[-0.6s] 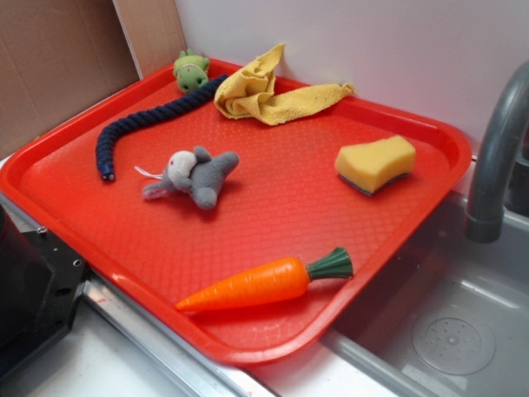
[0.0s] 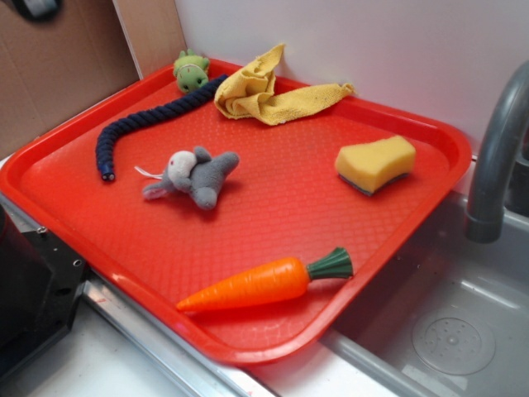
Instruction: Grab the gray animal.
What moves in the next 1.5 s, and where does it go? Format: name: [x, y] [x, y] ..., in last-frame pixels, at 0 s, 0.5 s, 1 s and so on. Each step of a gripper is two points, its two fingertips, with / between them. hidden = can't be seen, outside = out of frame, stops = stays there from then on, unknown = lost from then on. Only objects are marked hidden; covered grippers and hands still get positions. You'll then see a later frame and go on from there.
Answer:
gray plush bunny: [196, 177] [196, 177] [196, 177] [214, 175]
robot's right gripper: [26, 3]/[59, 21] [149, 123]/[149, 163] [152, 121]/[152, 161] [229, 177]/[211, 218]

